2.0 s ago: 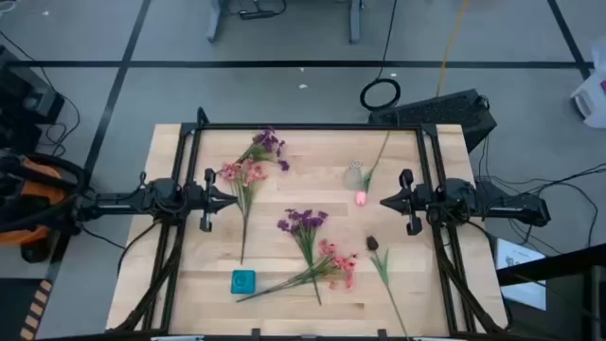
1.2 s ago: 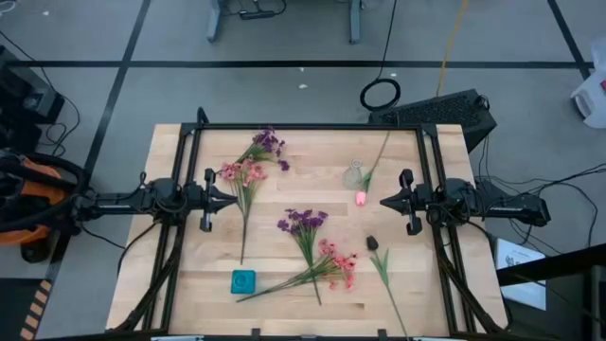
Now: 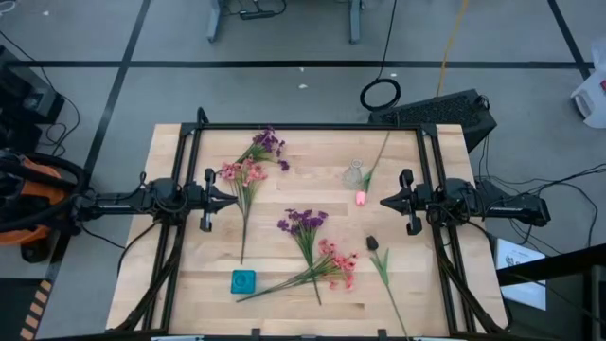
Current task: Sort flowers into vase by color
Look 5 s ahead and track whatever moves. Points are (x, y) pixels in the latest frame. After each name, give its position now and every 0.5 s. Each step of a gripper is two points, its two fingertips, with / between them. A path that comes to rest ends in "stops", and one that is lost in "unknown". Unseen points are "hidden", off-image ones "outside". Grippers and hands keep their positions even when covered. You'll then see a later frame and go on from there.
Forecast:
robot's left gripper: (238, 199)/(237, 201) (238, 199)/(237, 201) (238, 199)/(237, 201) (238, 199)/(237, 201) (238, 199)/(237, 201) (238, 199)/(237, 201) (238, 199)/(237, 201) (238, 199)/(237, 201) (227, 207)/(226, 209) (226, 186)/(225, 188) (240, 190)/(240, 192)
robot's right gripper: (380, 203)/(380, 203) (380, 203)/(380, 203) (380, 203)/(380, 203) (380, 202)/(380, 202) (385, 197)/(385, 197) (391, 179)/(391, 179) (377, 170)/(377, 170) (355, 183)/(355, 183) (346, 204)/(346, 204) (347, 206)/(347, 206) (349, 213)/(349, 213)

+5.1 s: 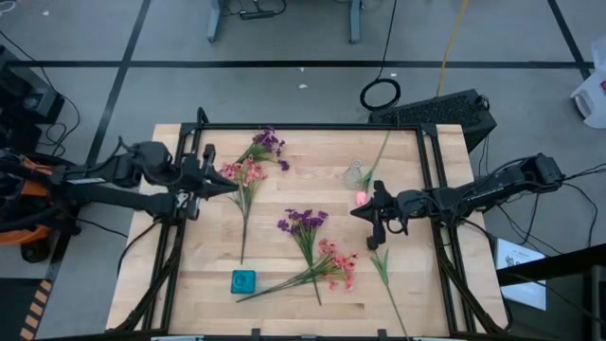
black tulip: (384, 275) (384, 275) (384, 275) (384, 275) (384, 275) (384, 275) (384, 275) (382, 275) (381, 275) (356, 255) (325, 231)
robot's left gripper: (239, 187)/(239, 189) (252, 195)/(252, 197) (259, 196)/(259, 198) (265, 192)/(265, 194) (274, 194)/(274, 196) (279, 194)/(279, 196) (279, 195)/(279, 197) (279, 197)/(279, 199) (278, 197)/(279, 199) (279, 198)/(279, 200) (274, 203)/(274, 205)
robot's right gripper: (350, 213)/(350, 213) (351, 212)/(351, 212) (349, 215)/(349, 215) (366, 226)/(366, 226) (379, 261)/(379, 261) (388, 290)/(394, 285) (385, 292)/(394, 286) (384, 289)/(389, 286) (384, 286)/(384, 286) (371, 264)/(371, 264) (316, 228)/(316, 228)

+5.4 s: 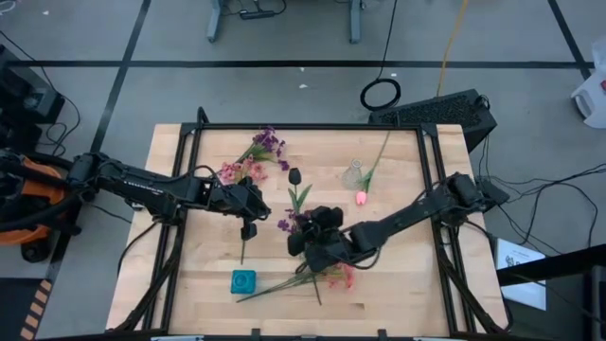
black tulip: (300, 211) (290, 214) stops
pink flower bunch: (317, 273) (317, 273) (317, 273) (317, 273) (317, 273) (317, 273) (318, 272) (325, 270) (338, 274) (358, 263) (345, 241)
robot's left gripper: (270, 210)/(270, 212) (269, 209)/(269, 211) (269, 216)/(269, 218) (284, 237)/(284, 239) (299, 255)/(298, 265) (309, 269)/(305, 286) (310, 270)/(308, 282) (319, 275)/(318, 277) (324, 279)/(324, 280) (335, 261)/(334, 262) (322, 231)/(322, 232)
robot's right gripper: (296, 217)/(296, 217) (286, 223)/(286, 223) (289, 225)/(292, 224) (300, 231)/(306, 225) (334, 250)/(340, 243) (343, 253)/(348, 246) (342, 252)/(348, 244) (343, 252)/(348, 244) (348, 260)/(353, 251) (377, 304)/(380, 292) (356, 301)/(361, 288)

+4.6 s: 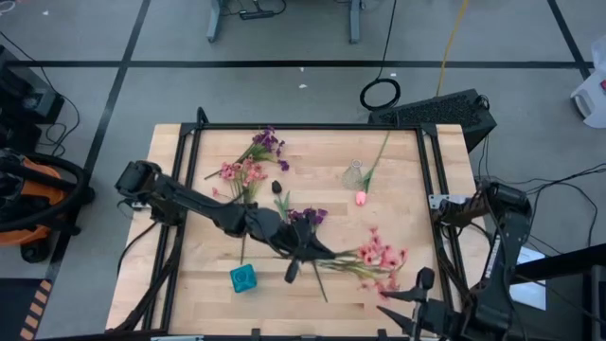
pink flower bunch: (361, 261) (343, 237) (333, 212) (328, 207) (302, 165) (322, 177) (328, 178) (337, 178) (363, 187) (374, 208) (363, 228)
robot's left gripper: (334, 256)/(334, 257) (318, 224)/(318, 225) (303, 216)/(302, 216) (303, 198)/(303, 199) (283, 159)/(282, 160) (295, 172)/(294, 172) (300, 174)/(299, 176) (293, 177)/(290, 196) (273, 172)/(275, 190) (269, 173)/(270, 190) (268, 178)/(270, 195)
robot's right gripper: (378, 307)/(381, 295) (351, 298)/(357, 284) (325, 245)/(339, 232) (313, 225)/(323, 209) (277, 209)/(280, 190) (296, 193)/(300, 174) (298, 182)/(298, 179) (318, 179)/(318, 179) (354, 206)/(354, 205) (371, 217)/(371, 217) (361, 233)/(363, 232)

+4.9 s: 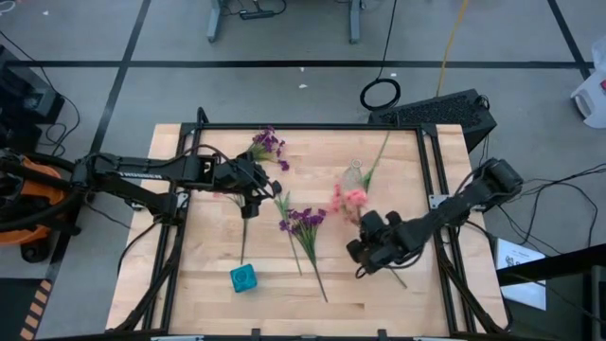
robot's right gripper: (361, 232)/(362, 231) (366, 237)/(371, 232) (372, 211)/(378, 197) (368, 182)/(367, 169) (374, 173)/(374, 160) (374, 172)/(373, 161) (374, 171)/(373, 166) (377, 172)/(377, 171) (387, 174)/(387, 174) (379, 164)/(377, 159) (378, 167)/(375, 163)

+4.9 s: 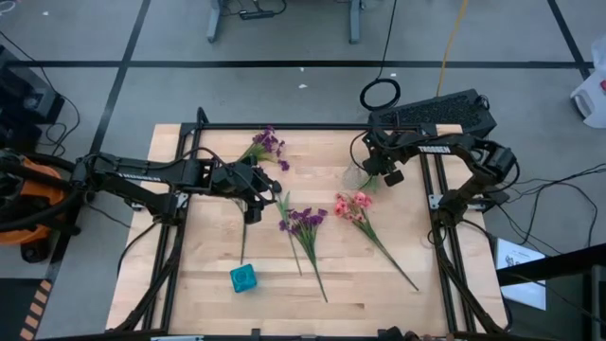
pink tulip: (373, 176) (368, 173) (368, 179) (358, 168) (351, 179) (352, 217) (357, 226) stops
robot's left gripper: (274, 183)/(276, 200) (275, 183)/(276, 200) (276, 181)/(278, 199) (280, 179)/(282, 197) (283, 184)/(284, 201) (284, 195)/(284, 213) (283, 213)/(281, 231) (281, 216)/(278, 234) (265, 184)/(269, 200) (243, 188)/(255, 197) (238, 196)/(251, 202)
robot's right gripper: (378, 167)/(374, 161) (380, 165)/(380, 164) (380, 168)/(380, 168) (366, 160)/(366, 160) (360, 191)/(360, 191) (365, 232)/(365, 232) (364, 245)/(364, 245) (366, 244)/(370, 242) (358, 224)/(366, 217) (349, 201)/(357, 194) (342, 201)/(350, 194)

